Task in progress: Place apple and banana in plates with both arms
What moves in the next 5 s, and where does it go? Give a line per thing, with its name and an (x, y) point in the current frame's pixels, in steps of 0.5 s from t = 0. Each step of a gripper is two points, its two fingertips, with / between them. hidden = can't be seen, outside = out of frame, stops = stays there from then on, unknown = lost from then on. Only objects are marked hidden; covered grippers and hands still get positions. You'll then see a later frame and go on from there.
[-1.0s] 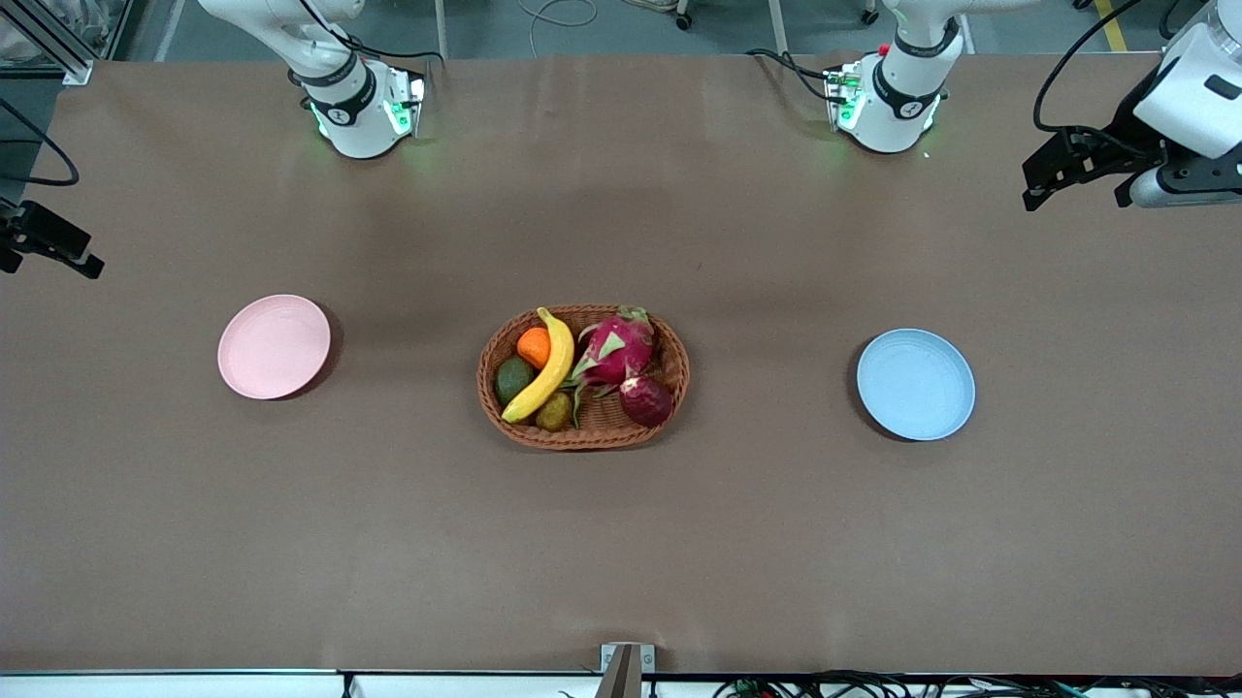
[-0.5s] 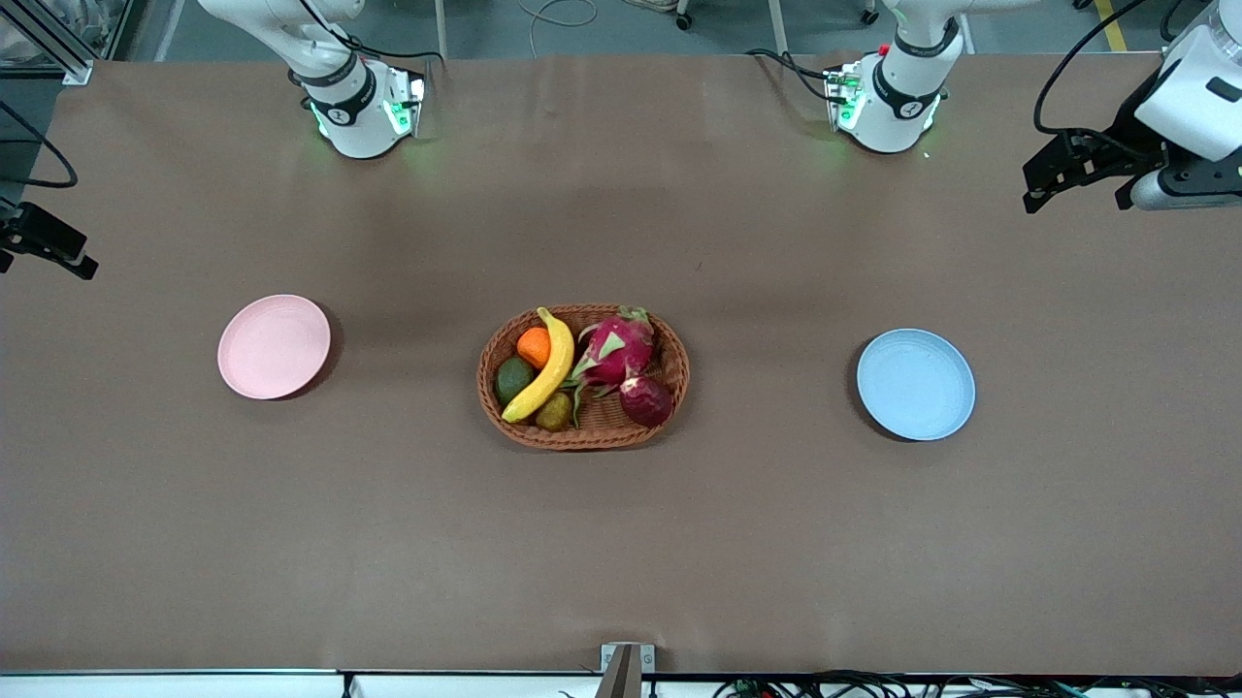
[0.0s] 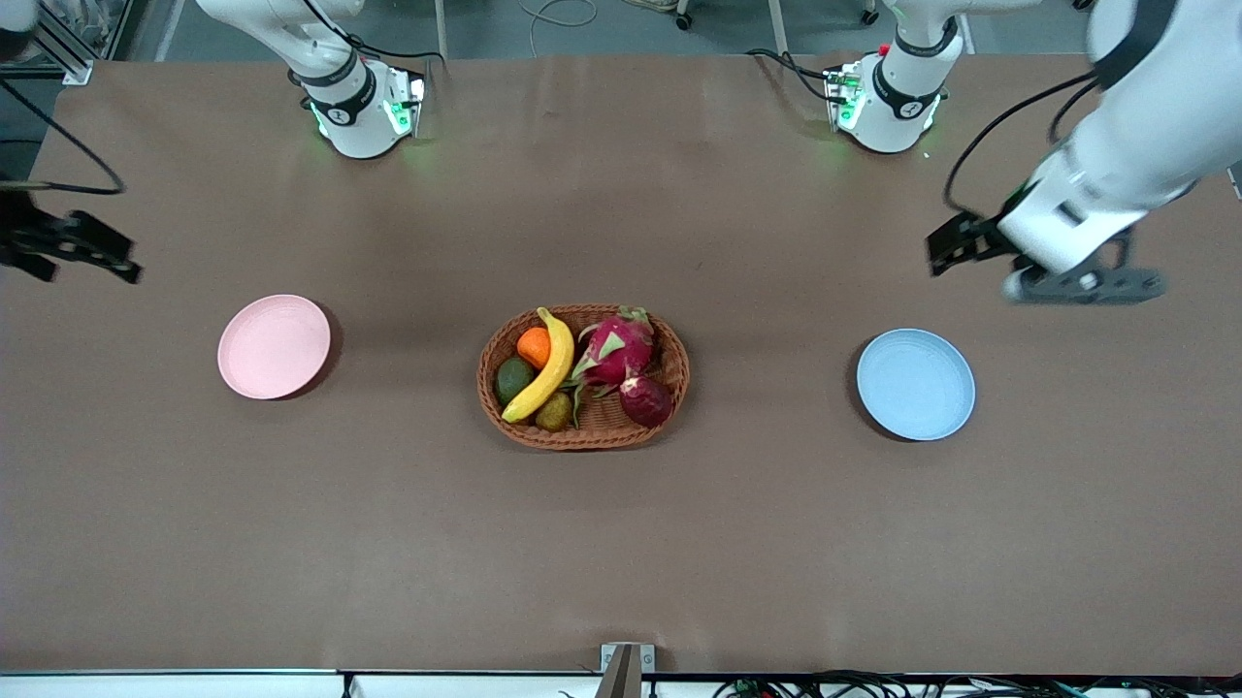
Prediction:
yellow banana: (545, 368) (545, 368) (545, 368) (545, 368) (545, 368) (545, 368) (545, 368) (500, 365) (321, 378) (248, 360) (248, 351)
dark red apple: (646, 401) (646, 401) (646, 401) (646, 401) (646, 401) (673, 405) (788, 393) (916, 383) stops
robot's left gripper: (935, 270)/(1010, 271) (769, 344)/(831, 333) (655, 389)/(701, 360) (626, 409)/(663, 374) (625, 411)/(653, 385) (648, 416)/(677, 388) (765, 393)/(802, 367) (893, 380)/(936, 363) (919, 372)/(962, 359) (908, 389)/(947, 378) (907, 398)/(959, 384)
robot's right gripper: (63, 277)/(141, 278) (349, 331)/(415, 338) (473, 355)/(522, 377) (521, 373)/(557, 395) (531, 373)/(563, 392) (536, 377)/(558, 390) (539, 378)/(556, 389) (501, 373)/(520, 383) (299, 384)/(322, 388) (232, 358)/(253, 359) (235, 355)/(254, 356)

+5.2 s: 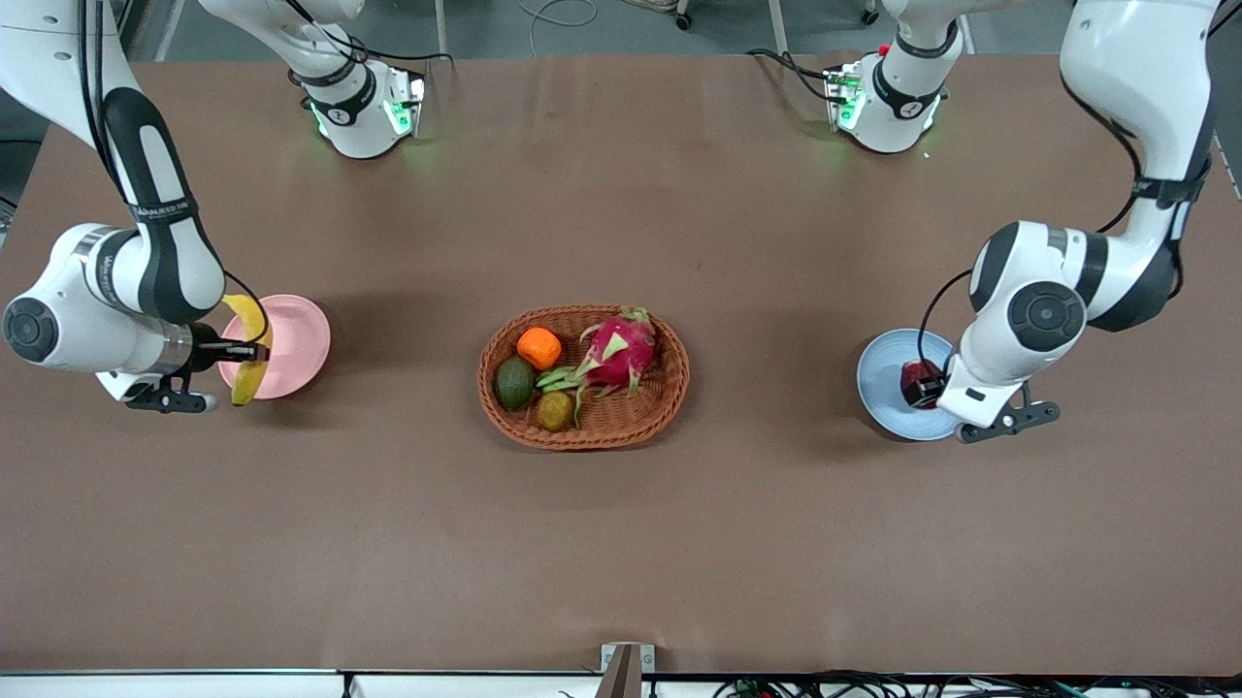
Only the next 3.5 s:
yellow banana: (248, 347) (276, 345) stops
robot's left gripper: (922, 400)/(977, 383) (972, 375)/(1043, 355) (1035, 322)/(1118, 312) (1066, 244)/(1157, 240) (1052, 211)/(1137, 208) (1027, 205)/(1113, 205) (1040, 207)/(1125, 205) (1040, 206)/(1126, 204)
robot's right gripper: (246, 353)/(265, 354) (266, 353)/(287, 354) (194, 341)/(245, 343) (52, 317)/(119, 319) (5, 317)/(86, 321) (0, 310)/(82, 318) outside/(67, 312) (8, 275)/(87, 280)

